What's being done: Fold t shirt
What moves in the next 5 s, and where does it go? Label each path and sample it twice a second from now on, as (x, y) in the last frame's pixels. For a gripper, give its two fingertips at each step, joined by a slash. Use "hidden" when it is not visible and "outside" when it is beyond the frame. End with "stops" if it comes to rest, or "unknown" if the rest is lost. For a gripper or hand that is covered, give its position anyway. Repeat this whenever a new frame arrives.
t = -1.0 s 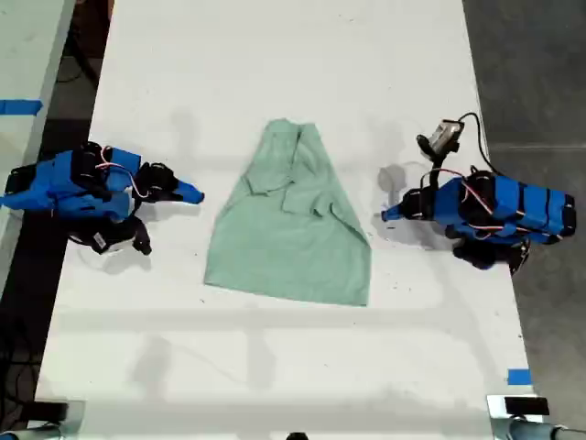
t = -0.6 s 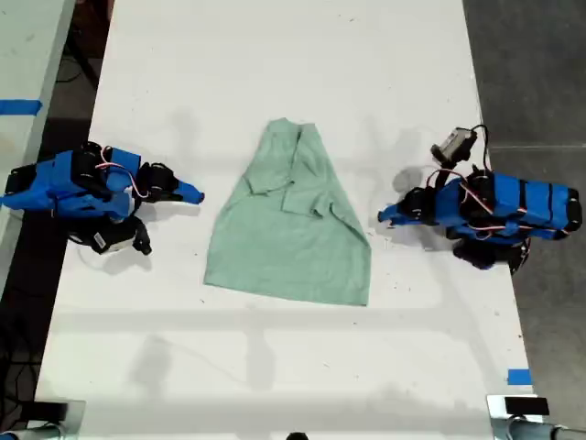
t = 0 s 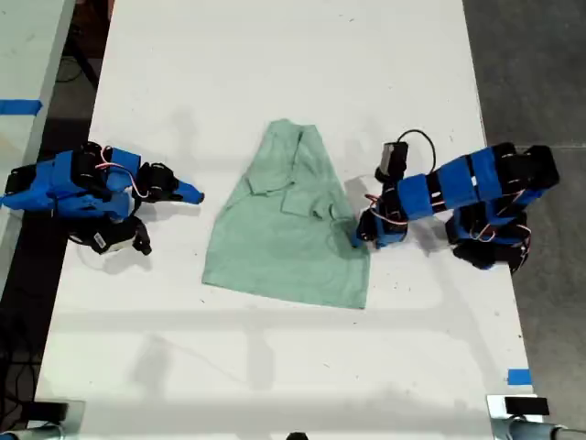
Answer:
robot's right gripper: (371, 241)/(386, 244) (366, 253)/(374, 255) (356, 240)/(357, 240) (307, 230)/(324, 232) (371, 227)/(373, 228) (387, 228)/(388, 229) stops

